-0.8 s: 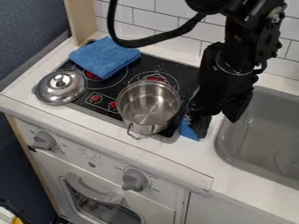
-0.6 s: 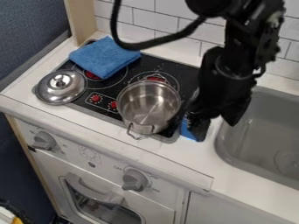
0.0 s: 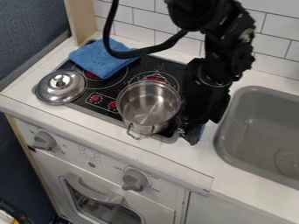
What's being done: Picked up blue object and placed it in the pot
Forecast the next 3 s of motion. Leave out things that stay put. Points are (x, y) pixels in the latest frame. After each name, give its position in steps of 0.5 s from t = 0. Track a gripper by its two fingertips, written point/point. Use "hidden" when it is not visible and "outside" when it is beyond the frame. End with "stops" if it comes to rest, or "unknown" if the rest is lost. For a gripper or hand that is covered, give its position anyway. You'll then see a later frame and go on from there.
blue block: (193, 128) (195, 127) (197, 126) (195, 108) (166, 93) (150, 101) (146, 109)
black robot gripper: (193, 143)/(216, 123) (191, 142)/(208, 125) (192, 140)/(206, 124) (189, 123)/(204, 107) (159, 108)/(173, 92) (144, 115)/(157, 99) (140, 122)/(154, 107)

